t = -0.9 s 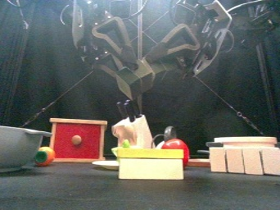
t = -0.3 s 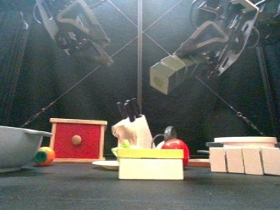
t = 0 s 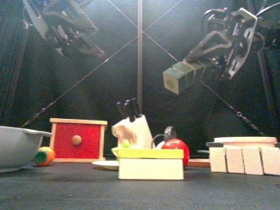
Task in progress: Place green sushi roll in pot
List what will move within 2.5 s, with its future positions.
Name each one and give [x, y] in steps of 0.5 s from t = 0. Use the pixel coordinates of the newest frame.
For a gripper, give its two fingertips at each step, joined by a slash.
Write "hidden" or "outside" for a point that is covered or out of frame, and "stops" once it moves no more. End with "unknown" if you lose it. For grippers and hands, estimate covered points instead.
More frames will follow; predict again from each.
green toy sushi roll: [189, 75] [213, 104] [229, 111] [239, 125] [247, 136] [249, 136]
left gripper: [96, 31]/[103, 54] [89, 38]/[94, 61] [86, 41]/[92, 64] stops
right gripper: [186, 60]/[192, 75] [208, 92]/[215, 102] [223, 101]/[229, 110] [233, 115]/[239, 123] [228, 111]/[238, 128] [227, 111]/[237, 128]

